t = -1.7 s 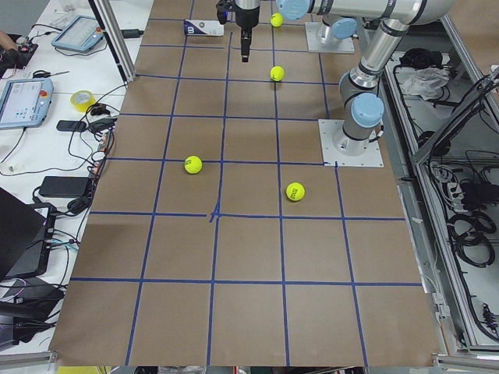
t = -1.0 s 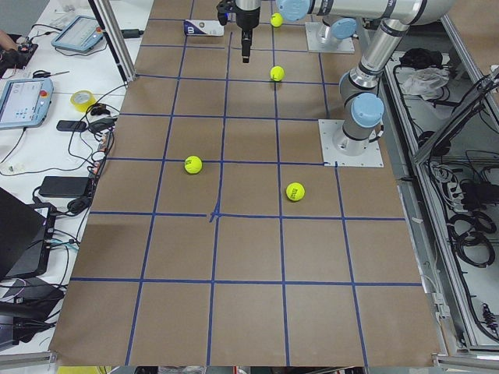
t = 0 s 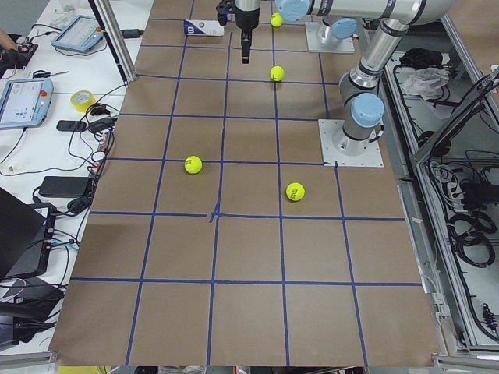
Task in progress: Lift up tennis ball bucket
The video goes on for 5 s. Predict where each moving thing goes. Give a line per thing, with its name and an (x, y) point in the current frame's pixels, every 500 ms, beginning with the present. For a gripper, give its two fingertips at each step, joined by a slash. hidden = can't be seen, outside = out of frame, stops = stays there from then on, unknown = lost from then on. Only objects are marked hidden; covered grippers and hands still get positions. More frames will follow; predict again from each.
robot's right gripper: outside outside outside (212, 7)/outside (203, 21)/(205, 11) (201, 27)/(202, 18) (203, 33)/(203, 23) (204, 36)/(205, 27) stops

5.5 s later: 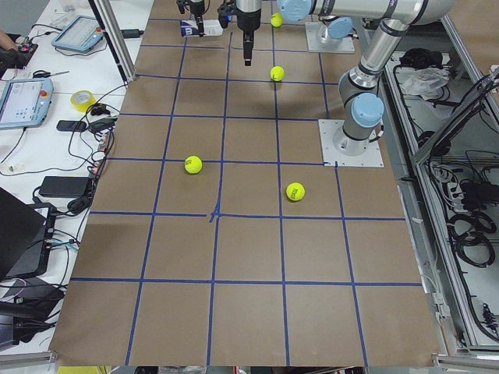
white and navy tennis ball can: (201, 28) (203, 39) (206, 50) (209, 58) (216, 72) (223, 87) (226, 95) (227, 98) (225, 98) (220, 97) (218, 96)
robot's left gripper: (248, 67)/(248, 51) (247, 73)/(247, 59) (247, 77)/(246, 62) (247, 79)/(246, 63) (248, 79)/(247, 64) (249, 79)/(247, 64) (249, 80)/(248, 64) (249, 80)/(248, 65) stops
robot's right gripper: (202, 39)/(200, 31) (205, 48)/(200, 41) (211, 60)/(203, 53) (216, 68)/(205, 62) (222, 74)/(208, 71) (231, 90)/(216, 89) (231, 96)/(217, 96) (234, 97)/(219, 96) (236, 96)/(218, 95) (229, 82)/(210, 80) (222, 48)/(203, 44)

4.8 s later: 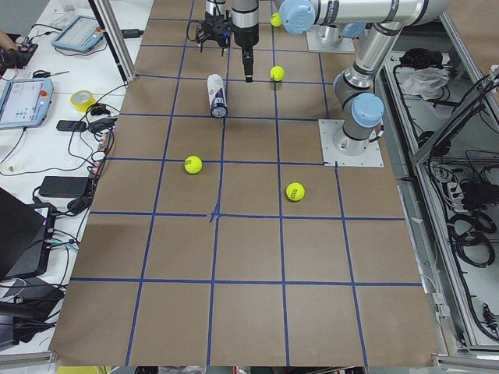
white and navy tennis ball can: (217, 96) (220, 96) (220, 96) (220, 96) (219, 96) (219, 96) (218, 96) (217, 93) (215, 88) (212, 84) (208, 83)
robot's left gripper: (249, 83)/(248, 67) (240, 84)/(239, 66) (229, 89)/(227, 69) (220, 100)/(218, 79) (223, 107)/(220, 86) (223, 110)/(220, 90) (223, 111)/(219, 92) (222, 109)/(219, 93) (219, 100)/(218, 96) (210, 82)/(210, 82) (207, 73)/(207, 73)
robot's right gripper: (223, 61)/(204, 57) (223, 31)/(204, 26) (224, 7)/outside outside outside outside outside stops

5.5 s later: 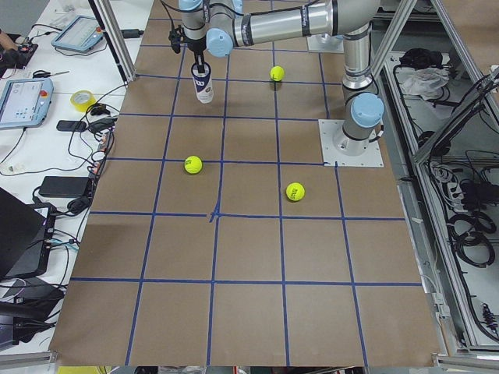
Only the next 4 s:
robot's left gripper: (201, 70)/(201, 70) (198, 70)/(198, 70) (199, 73)/(199, 73) (198, 74)/(198, 65) (200, 60)/(201, 44) (204, 60)/(202, 43) (215, 73)/(216, 58) (229, 73)/(230, 59) (232, 70)/(235, 55)

